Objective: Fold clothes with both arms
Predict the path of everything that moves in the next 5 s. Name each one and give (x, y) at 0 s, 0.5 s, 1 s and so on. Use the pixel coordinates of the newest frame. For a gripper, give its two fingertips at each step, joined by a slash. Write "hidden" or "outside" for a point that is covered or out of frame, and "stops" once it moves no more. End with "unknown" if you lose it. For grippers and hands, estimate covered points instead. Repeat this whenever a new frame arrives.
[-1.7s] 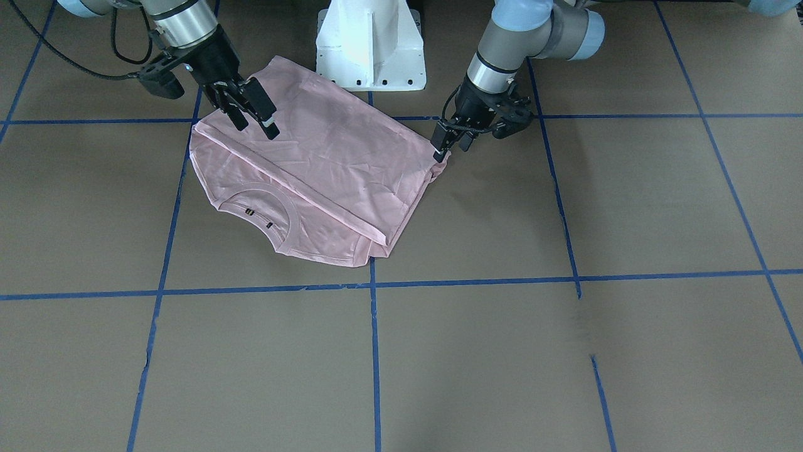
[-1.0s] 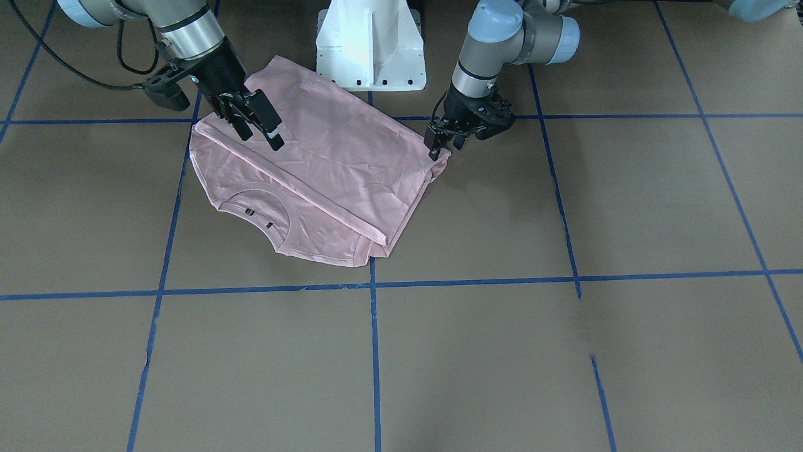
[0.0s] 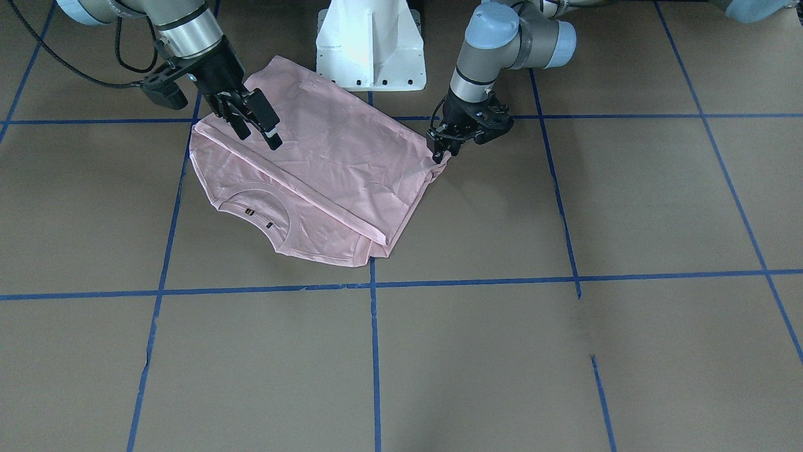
pink T-shirt: (315, 166) (323, 173) (330, 181) (341, 199) (362, 247) (366, 255) stops
robot's left gripper: (452, 157)/(435, 164) (443, 162)/(442, 162) (455, 181)/(454, 181) (461, 255)/(461, 256) (455, 352)/(453, 353) (479, 338)/(455, 344) (496, 281)/(472, 283) (495, 254)/(473, 257) (501, 253)/(479, 257) stops
robot's right gripper: (277, 147)/(248, 138) (277, 147)/(248, 138) (276, 148)/(247, 138) (278, 146)/(249, 137) (280, 138)/(251, 131) (294, 146)/(265, 136) (326, 140)/(297, 128) (340, 136)/(316, 122) (339, 146)/(316, 131) stops

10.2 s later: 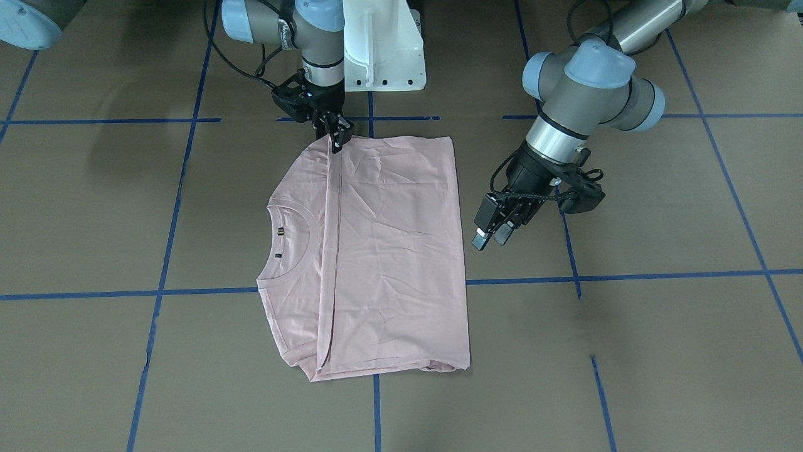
pink T-shirt: (369, 257) (368, 257) (368, 256) (368, 255) (366, 251) (365, 249) (365, 249) (365, 249) (365, 248) (359, 219) (354, 189)
robot's left gripper: (497, 246)/(476, 250) (496, 245)/(475, 249) (496, 245)/(475, 249) (478, 230)/(458, 235) (455, 164)/(436, 170) (450, 138)/(432, 146) (446, 135)/(430, 143) (443, 136)/(429, 142) (434, 138)/(430, 140) (429, 121)/(429, 121) (424, 72)/(423, 72)
robot's right gripper: (337, 151)/(323, 139) (336, 147)/(326, 139) (332, 143)/(331, 142) (330, 139)/(329, 138) (324, 133)/(323, 132) (324, 131)/(323, 131) (324, 132)/(323, 131) (325, 131)/(323, 130) (324, 132)/(323, 131) (322, 124)/(320, 124) (305, 75)/(304, 74)

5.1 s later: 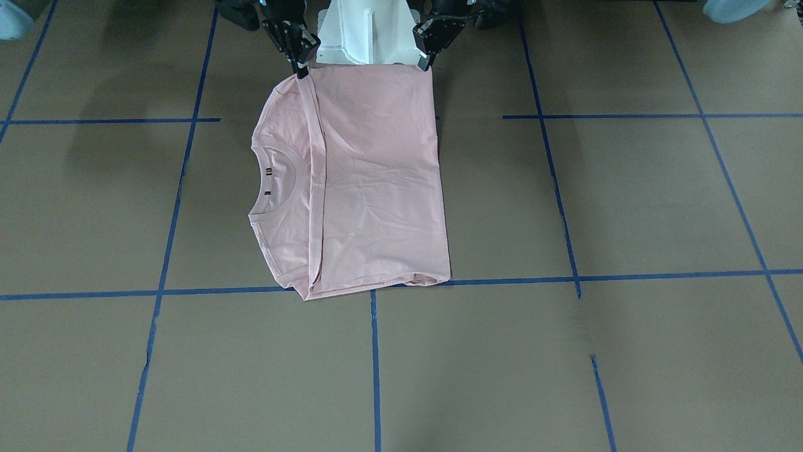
pink T-shirt: (353, 183) (353, 204) (353, 225) (353, 231) stops
robot's left gripper: (423, 74)/(422, 74) (429, 142)/(429, 142) (435, 186)/(435, 186) (436, 214)/(436, 214) (465, 289)/(447, 294) (514, 290)/(472, 295) (647, 290)/(600, 282) outside outside outside outside
robot's right gripper: (303, 79)/(302, 78) (308, 149)/(306, 148) (310, 199)/(308, 198) (316, 235)/(314, 233) (308, 323)/(285, 308) (246, 345)/(203, 326) (87, 345)/(37, 334) outside outside outside outside

